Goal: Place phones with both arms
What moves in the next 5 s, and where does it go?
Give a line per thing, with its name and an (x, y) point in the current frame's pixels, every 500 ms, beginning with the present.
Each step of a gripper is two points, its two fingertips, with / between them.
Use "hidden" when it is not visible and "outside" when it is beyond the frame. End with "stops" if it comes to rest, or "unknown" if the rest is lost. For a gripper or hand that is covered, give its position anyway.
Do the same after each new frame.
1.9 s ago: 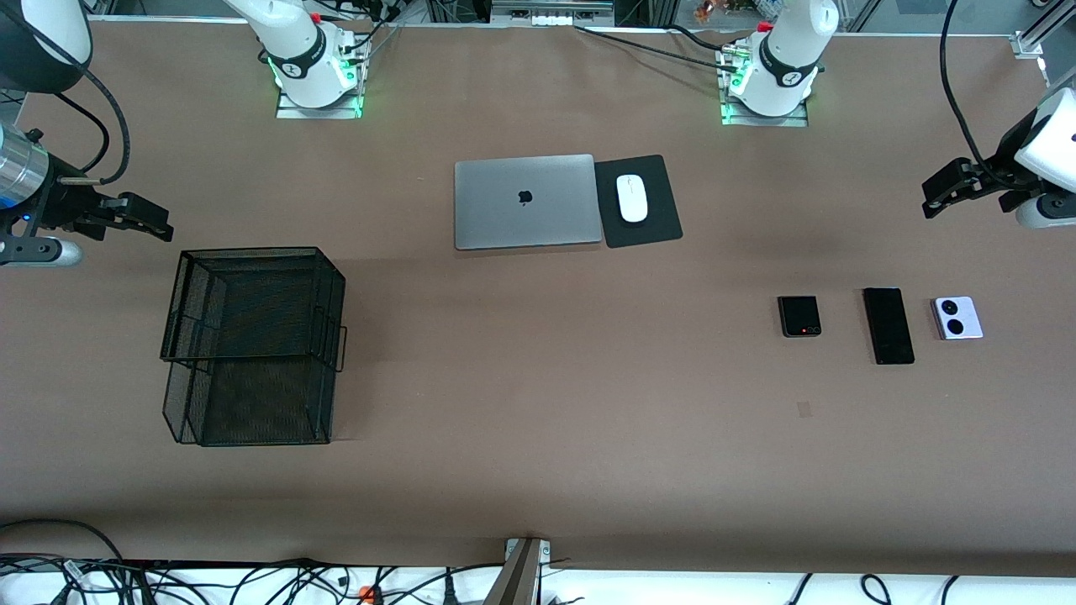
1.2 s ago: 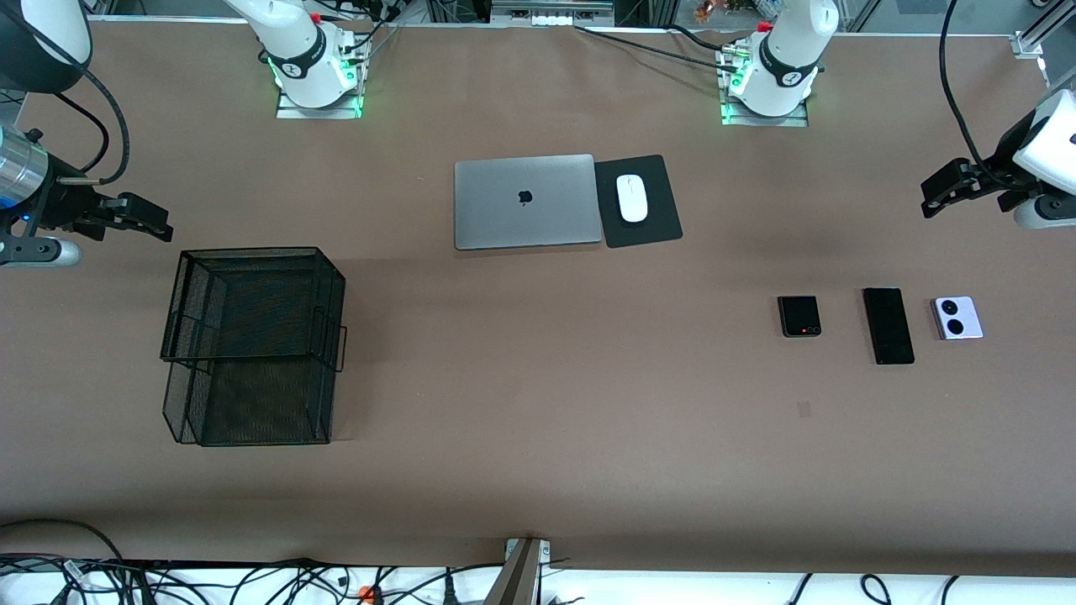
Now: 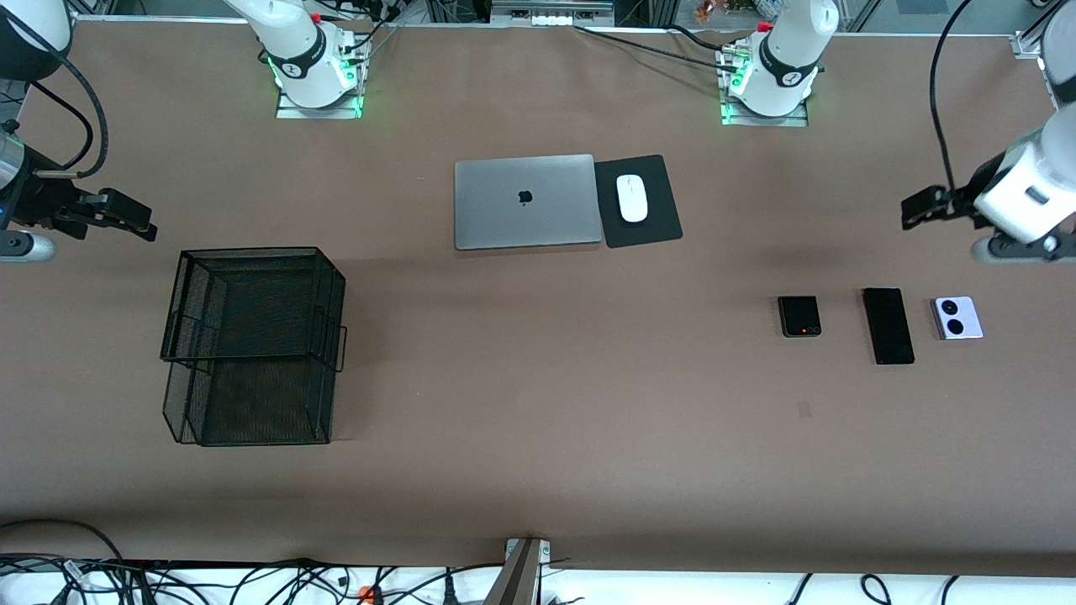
small black folded phone: (799, 316) (799, 316) (799, 316) (799, 316) (799, 316) (799, 316) (805, 320) (818, 330) (814, 336) hidden hidden
robot's left gripper: (904, 224)/(970, 222) (856, 278)/(912, 278) (810, 303)/(858, 305) (785, 312)/(829, 314) (781, 312)/(823, 312) (776, 314)/(817, 313) (780, 316)/(814, 316) (798, 324)/(835, 324) (759, 326)/(801, 332) (617, 306)/(657, 315) (540, 315)/(576, 320)

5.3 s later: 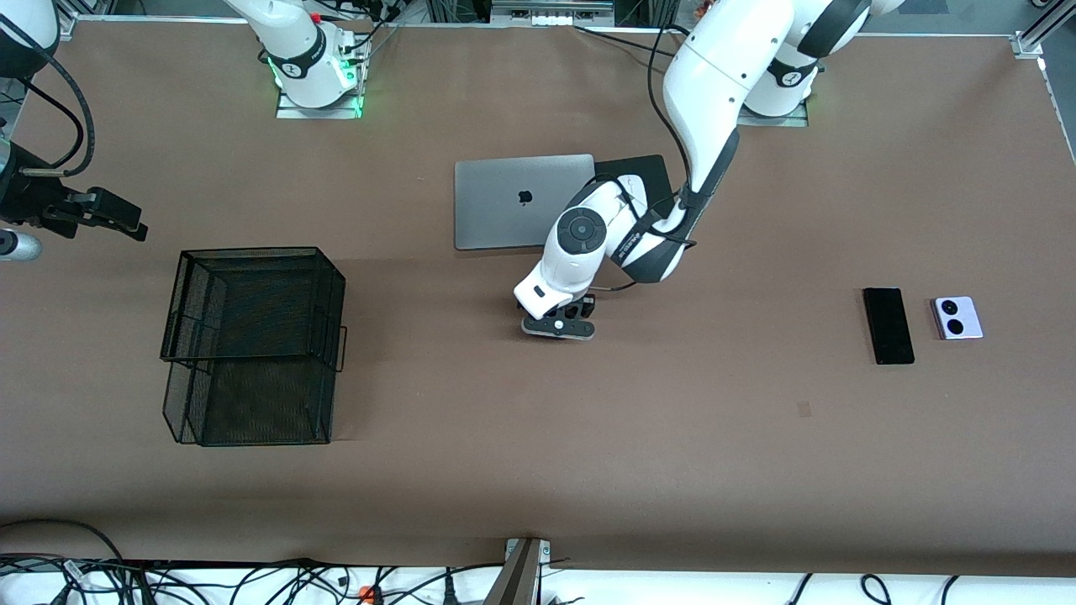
robot's left gripper: (531, 312)/(566, 316) (531, 321)/(574, 325) (605, 316)/(655, 311) (748, 304)/(801, 291) (850, 311)/(909, 305) (884, 325)/(938, 323) (882, 320)/(931, 318) (877, 332)/(923, 331) (875, 336)/(920, 336) (876, 333)/(920, 333) (868, 328)/(910, 327)
robot's right gripper: (77, 232)/(141, 235) (77, 232)/(141, 235) (89, 237)/(153, 239) (219, 258)/(280, 258) (390, 269)/(448, 274) (497, 277)/(550, 282) (527, 274)/(575, 276) (524, 299)/(571, 300) (526, 319)/(571, 320) stops

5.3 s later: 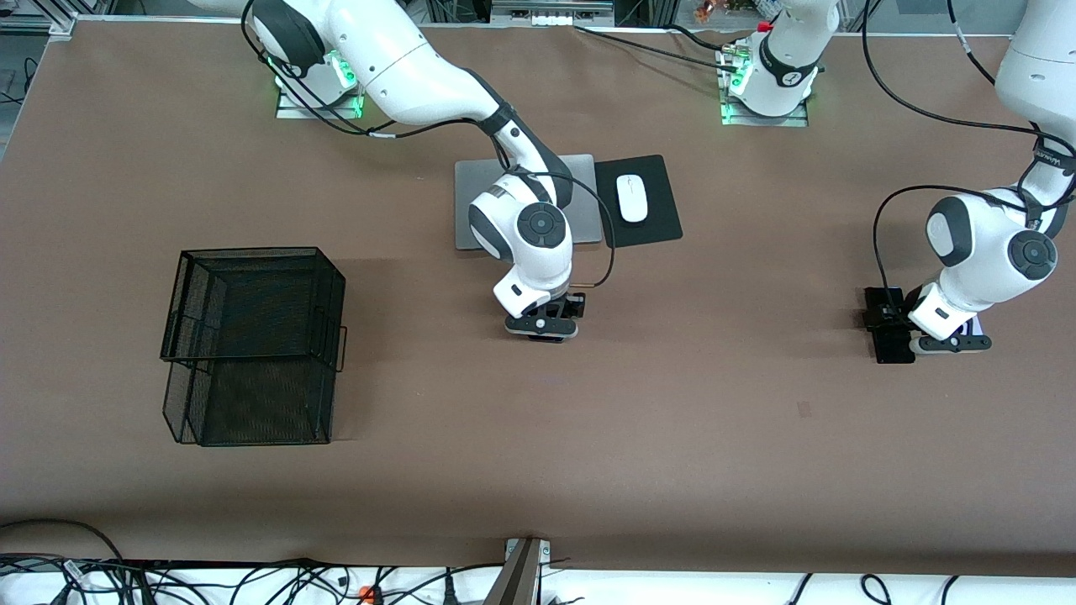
small black folded phone: (548, 321) hidden hidden hidden (229, 297) (206, 299) (207, 307) (212, 308) hidden (212, 308) (212, 308)
long black smartphone: (888, 324) (894, 320) (899, 317) (867, 328) (709, 319) (608, 316) (559, 314) stops
robot's left gripper: (869, 328)/(906, 327) (869, 325)/(903, 325) (880, 318)/(915, 318) (860, 332)/(899, 337) (691, 317)/(732, 319) (566, 318)/(603, 320) (535, 314)/(570, 315) (543, 323)/(587, 322) (666, 329)/(718, 328) (821, 334)/(873, 325) (911, 321)/(961, 308)
robot's right gripper: (529, 317)/(564, 320) (517, 310)/(554, 316) (468, 287)/(513, 294) (324, 302)/(373, 302) (200, 291)/(246, 287) (191, 291)/(232, 287) (182, 303)/(230, 302) (159, 297)/(213, 293) (212, 286)/(270, 285) (391, 286)/(445, 292) (508, 283)/(556, 291)

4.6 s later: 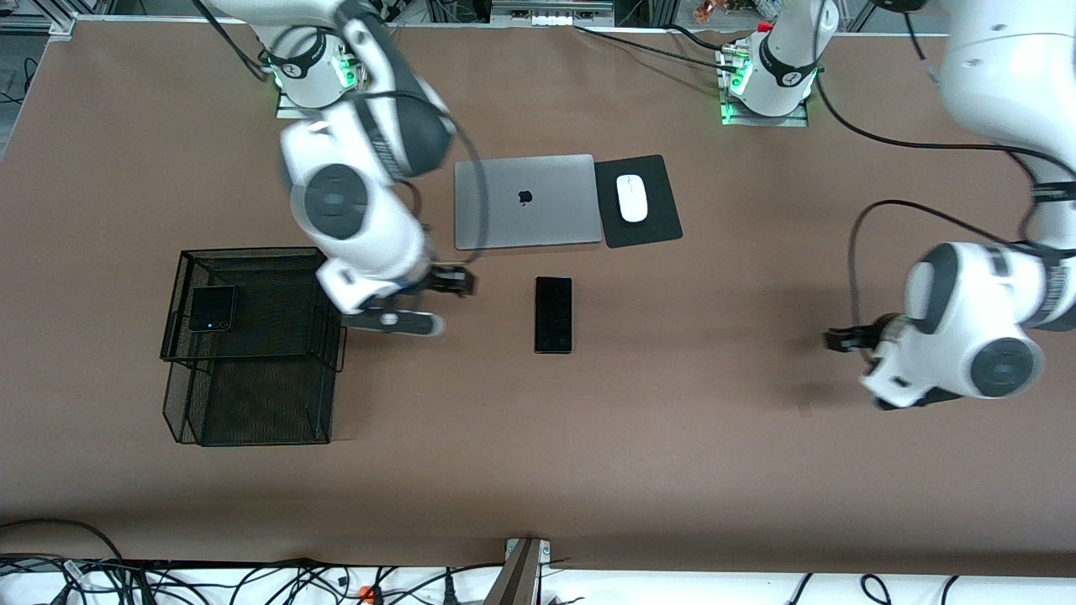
long black smartphone: (553, 314) (553, 314) (553, 314) (553, 314) (553, 314) (550, 314) (544, 309) (501, 292) (375, 285) (254, 279) (269, 287)
lilac folded phone: hidden (957, 318) (957, 318) (957, 318) (957, 318) (957, 318) (957, 318) (959, 318) (967, 320) (971, 322) (814, 336)
robot's left gripper: (834, 332)/(886, 322) (916, 321)/(966, 309) (946, 329)/(995, 324) (947, 316)/(995, 314) (937, 315)/(982, 313) (933, 316)/(978, 314) (932, 316)/(977, 314) (935, 317)/(973, 316) (948, 318)/(987, 317) (948, 314)/(992, 320) (793, 326)/(837, 332)
robot's right gripper: (407, 287)/(460, 294) (515, 282)/(562, 290) (528, 285)/(572, 290) (534, 304)/(577, 306) (530, 305)/(573, 308) (532, 305)/(567, 307) (527, 297)/(565, 301) (483, 271)/(528, 276) (326, 280)/(374, 281) (237, 269)/(279, 267) (250, 275)/(290, 274)

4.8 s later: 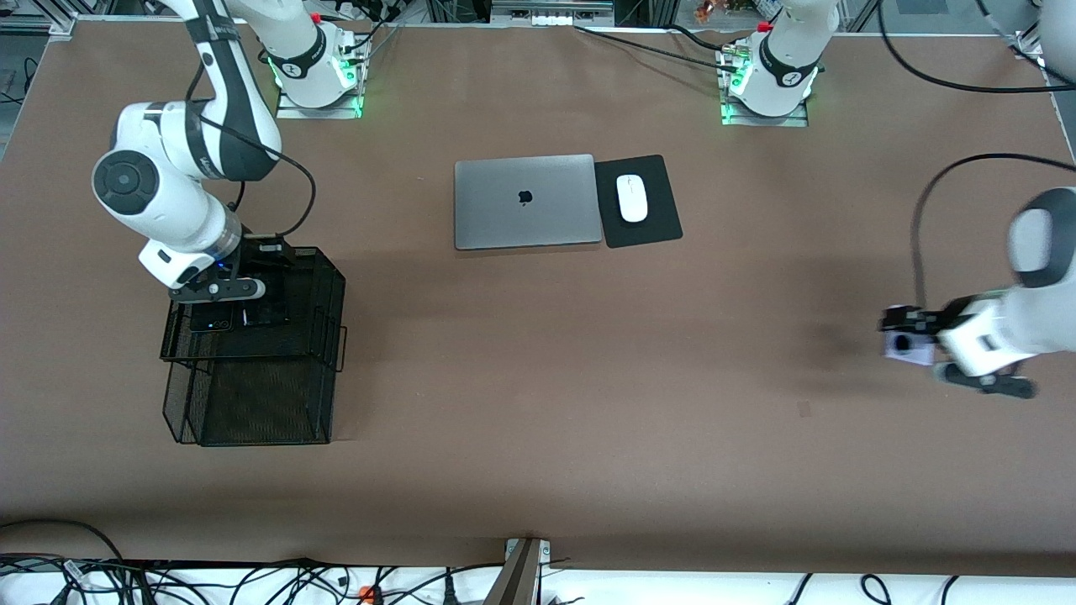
long black smartphone: (264, 281) (274, 295) stops
lilac folded phone: (910, 338) (715, 334) hidden hidden (568, 319) stops
robot's left gripper: (882, 326)/(926, 335) (690, 329)/(732, 331) (592, 324)/(630, 323) (548, 311)/(584, 308) (555, 321)/(599, 315) (674, 317)/(726, 298) (811, 313)/(873, 307) (913, 280)/(977, 287) (943, 238)/(1017, 246) (938, 206)/(1013, 207) (933, 202)/(1005, 203)
robot's right gripper: (243, 271)/(284, 268) (253, 280)/(297, 279) (234, 273)/(286, 271) (209, 260)/(266, 257) (218, 260)/(275, 260) (341, 276)/(395, 281) (470, 285)/(519, 294) (538, 288)/(584, 294) (547, 299)/(590, 302) (545, 316)/(589, 316) (544, 323)/(587, 322)

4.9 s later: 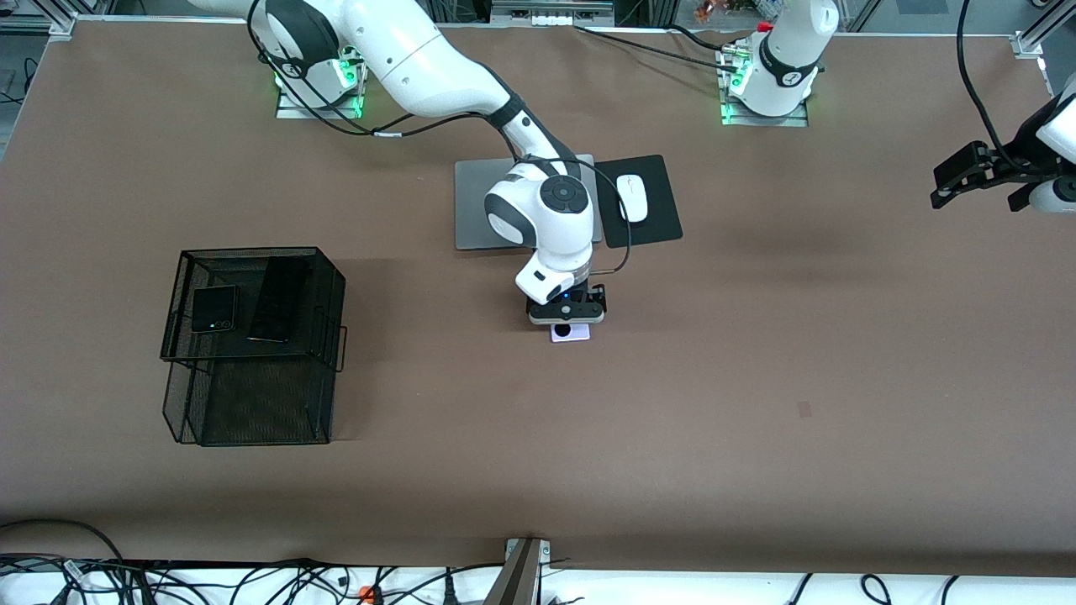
lilac folded phone: (568, 319) (564, 320) (557, 318) hidden (282, 348) (257, 382) (243, 412) (256, 414) stops
robot's left gripper: (935, 202)/(1006, 204) (928, 193)/(999, 195) (890, 152)/(963, 160) (829, 227)/(894, 241) (835, 237)/(901, 251) (838, 231)/(905, 245) (839, 222)/(908, 237) (840, 198)/(910, 215) (836, 191)/(906, 209) (844, 208)/(915, 225) (861, 216)/(932, 231)
robot's right gripper: (544, 322)/(587, 322) (548, 324)/(585, 323) (536, 321)/(575, 323) (458, 303)/(507, 307) (284, 345)/(335, 339) (189, 381)/(239, 374) (219, 413)/(264, 408) (232, 417)/(278, 415) (199, 401)/(251, 398) (138, 331)/(198, 326) (133, 261)/(193, 259)

